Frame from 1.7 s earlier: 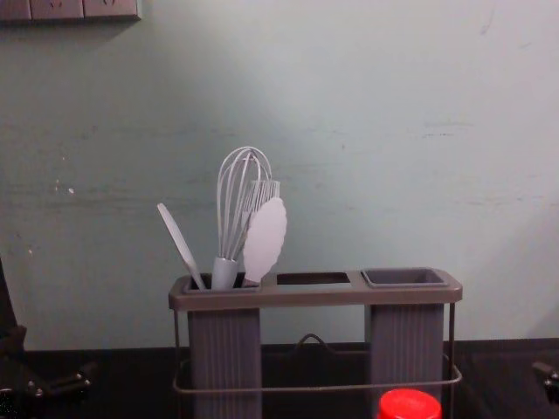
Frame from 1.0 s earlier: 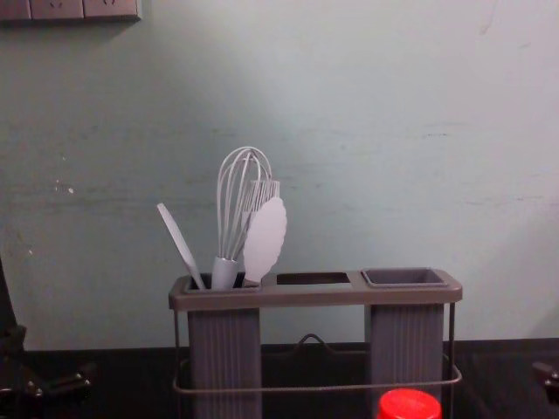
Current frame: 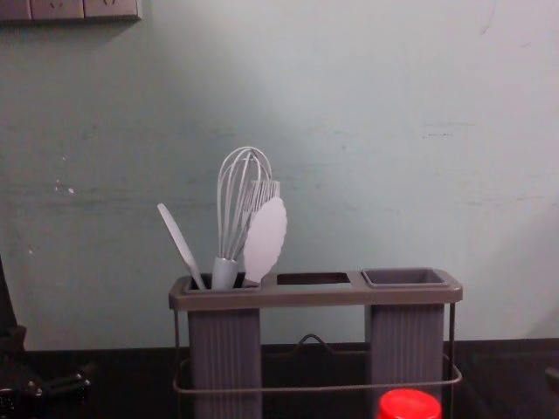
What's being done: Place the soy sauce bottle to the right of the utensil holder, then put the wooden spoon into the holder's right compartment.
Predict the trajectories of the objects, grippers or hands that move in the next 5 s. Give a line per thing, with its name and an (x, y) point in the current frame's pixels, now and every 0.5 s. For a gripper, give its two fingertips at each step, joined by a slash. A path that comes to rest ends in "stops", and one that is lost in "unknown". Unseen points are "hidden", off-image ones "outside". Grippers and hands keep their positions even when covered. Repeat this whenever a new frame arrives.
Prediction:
soy sauce bottle with red cap: (410, 407) (410, 407) (410, 407) (410, 407) (410, 407) (424, 397) (443, 385) (461, 373) (521, 365) (538, 360) (526, 359)
right gripper: (550, 375)/(557, 342) outside outside (501, 387)/(557, 365) (383, 413)/(447, 382) (374, 399)/(438, 369) (398, 373)/(462, 348) (423, 347)/(486, 327) (492, 317)/(545, 304) (515, 300)/(557, 292) (506, 294)/(549, 288)

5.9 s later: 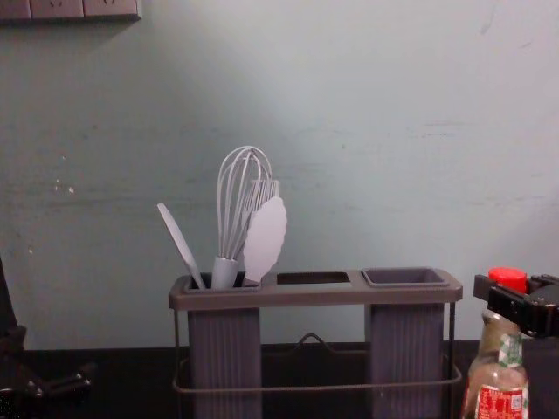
right gripper: (480, 286)/(528, 285) (476, 276)/(527, 270) (479, 269)/(536, 257) (492, 266)/(557, 247) (447, 370)/(524, 338) (507, 395)/(557, 375) (507, 395)/(557, 378) (441, 415)/(496, 406) outside outside outside

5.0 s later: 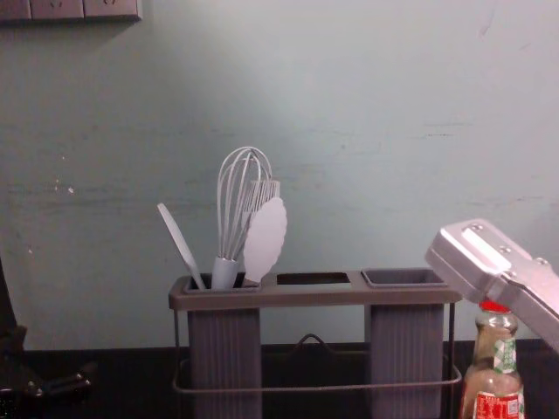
wooden spoon: hidden hidden hidden hidden hidden hidden (471, 342) (521, 264) (525, 252) (530, 240) (508, 219)
right gripper: outside outside outside outside outside outside (418, 360)/(508, 313) (461, 266)/(550, 223) (468, 255)/(553, 213) (476, 244)/(557, 203) (451, 205)/(531, 163)

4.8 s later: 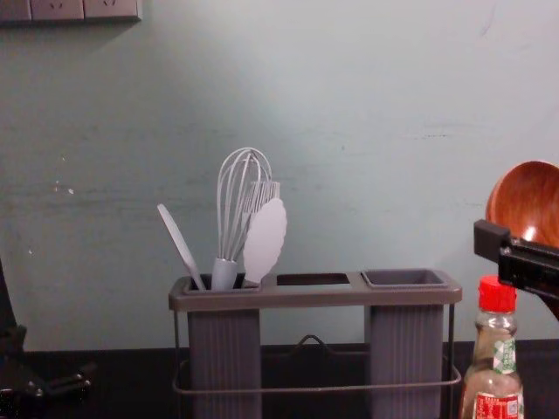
wooden spoon: (533, 232) (472, 200) (426, 127) (404, 97) (396, 106) (395, 139) (395, 176) (395, 205) (394, 223) (397, 238) (406, 252)
right gripper: (480, 237)/(557, 196) (406, 155)/(490, 113) (367, 78)/(447, 38) (352, 52)/(428, 15) (347, 64)/(420, 25) (347, 96)/(419, 57) (348, 132)/(419, 93) (348, 161)/(418, 122) (347, 178)/(416, 140) (349, 180)/(419, 143) (355, 159)/(430, 123)

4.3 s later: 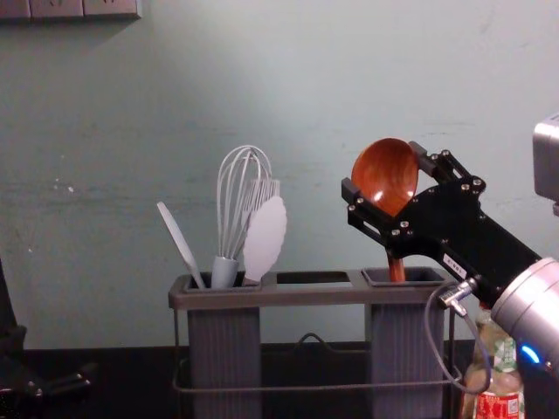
wooden spoon: (393, 233) (402, 246) (412, 260) (421, 273) stops
right gripper: (347, 189)/(415, 151) (353, 167)/(425, 131) (358, 146)/(436, 111) (364, 125)/(446, 92) (448, 83)/(517, 51) (498, 58)/(557, 26) outside outside outside outside outside

